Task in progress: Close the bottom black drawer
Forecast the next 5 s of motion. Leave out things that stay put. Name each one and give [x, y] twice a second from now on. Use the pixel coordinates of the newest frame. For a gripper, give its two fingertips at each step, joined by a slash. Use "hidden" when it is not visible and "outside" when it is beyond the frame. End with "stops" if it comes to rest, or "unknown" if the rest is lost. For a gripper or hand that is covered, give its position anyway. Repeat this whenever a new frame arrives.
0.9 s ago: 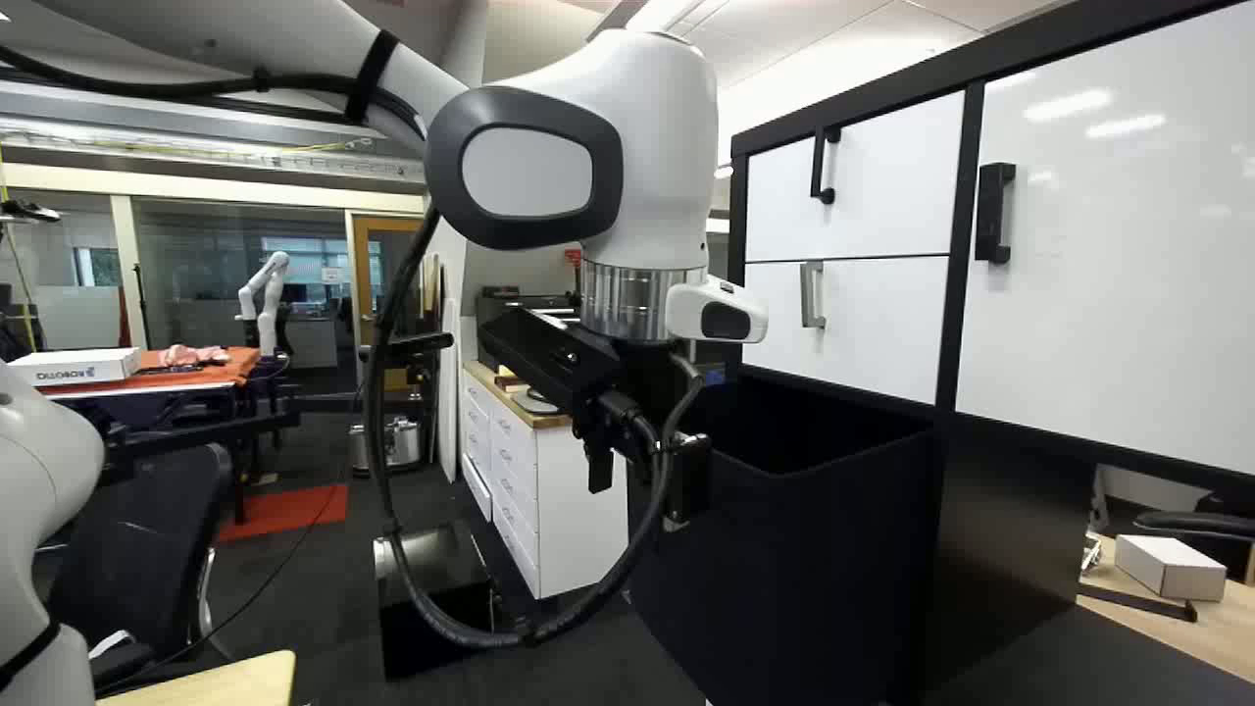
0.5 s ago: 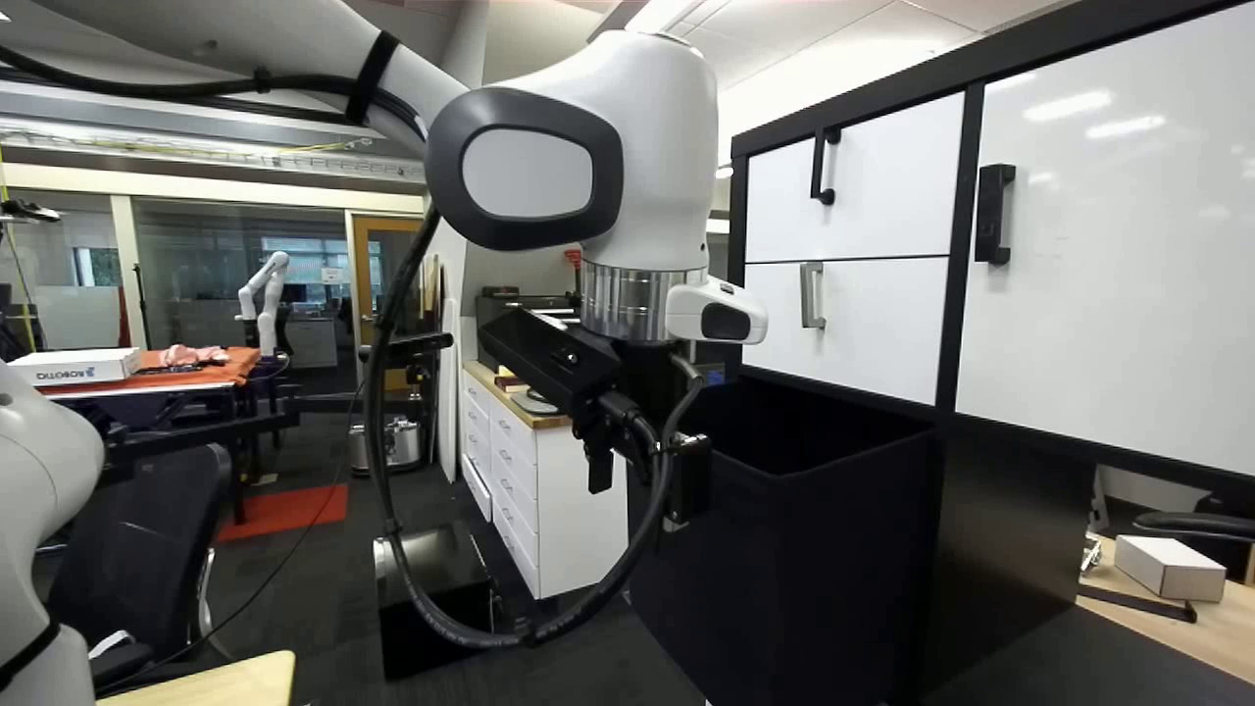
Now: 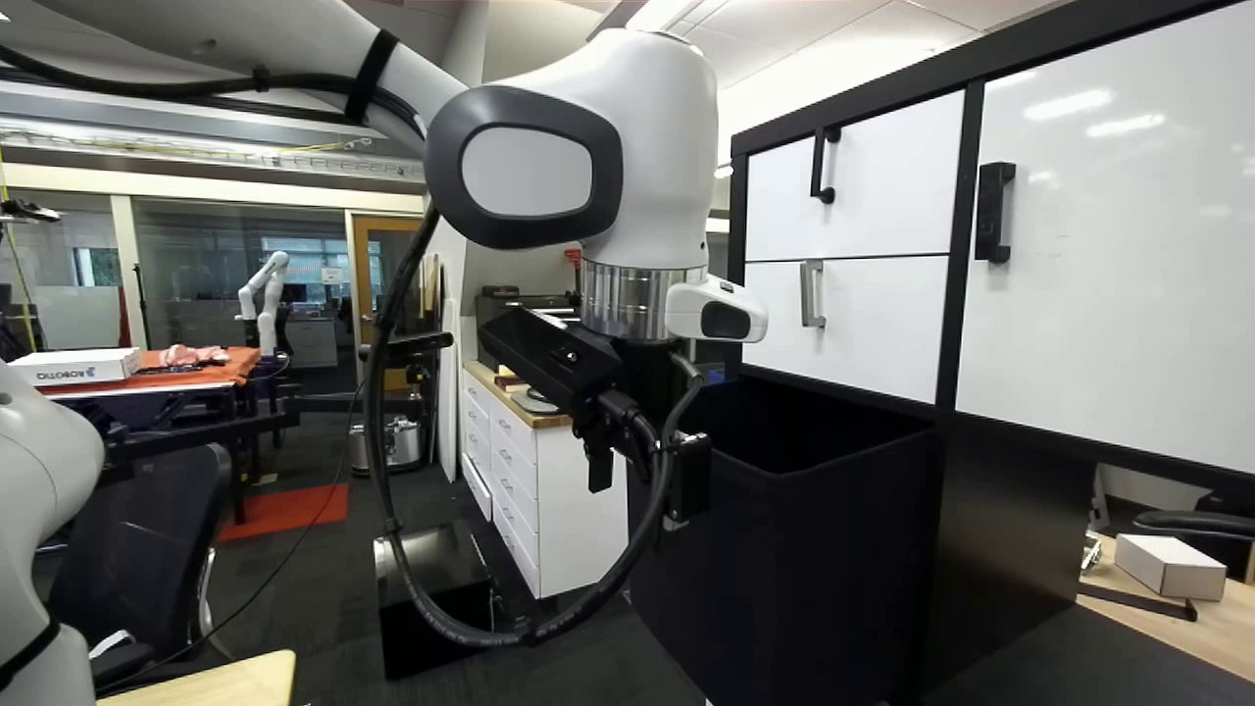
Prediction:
gripper: [663, 549]/[603, 495] [663, 549]/[603, 495] [663, 549]/[603, 494] [649, 521]/[593, 477] [636, 482]/[593, 451] [615, 508]/[586, 476] [606, 524]/[584, 494] [625, 564]/[612, 548] [672, 561]/[665, 553] [694, 551]/[686, 543] [720, 539]/[712, 532]

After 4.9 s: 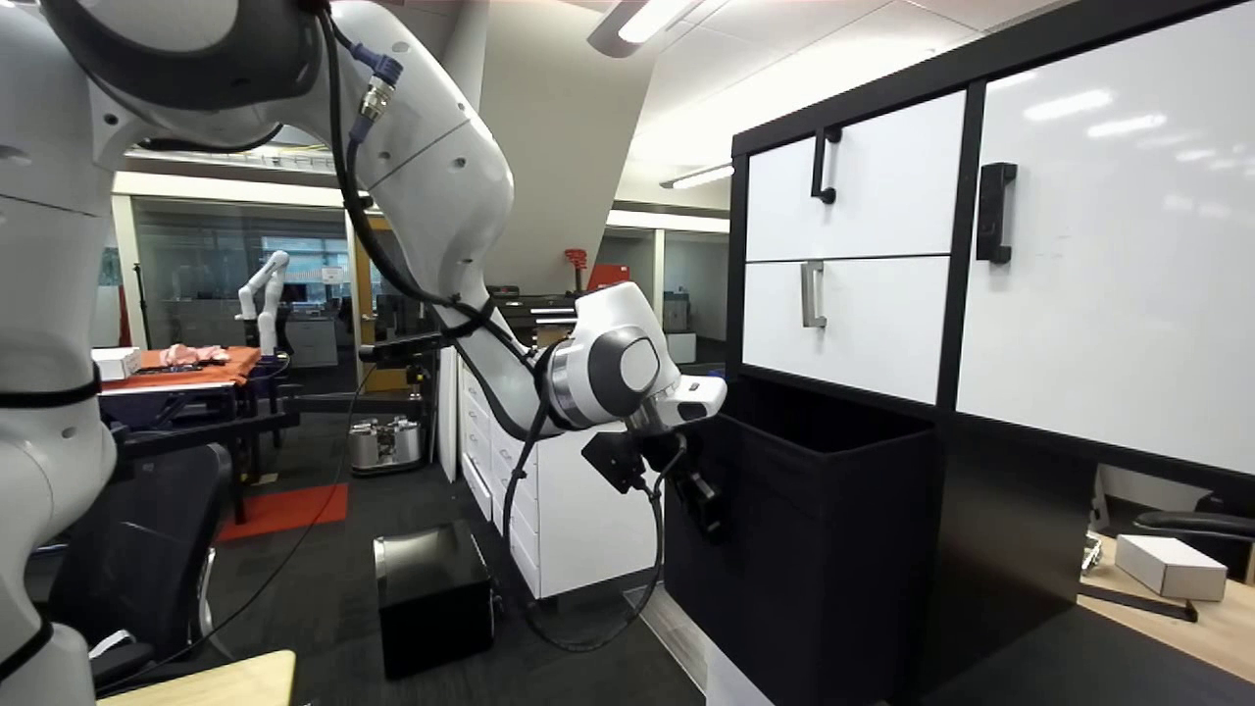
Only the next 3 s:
gripper: [716, 541]/[708, 534] [744, 529]/[735, 523] [764, 525]/[755, 519] [773, 524]/[762, 517] [756, 534]/[729, 515] [687, 506]/[655, 486] [661, 487]/[628, 470]

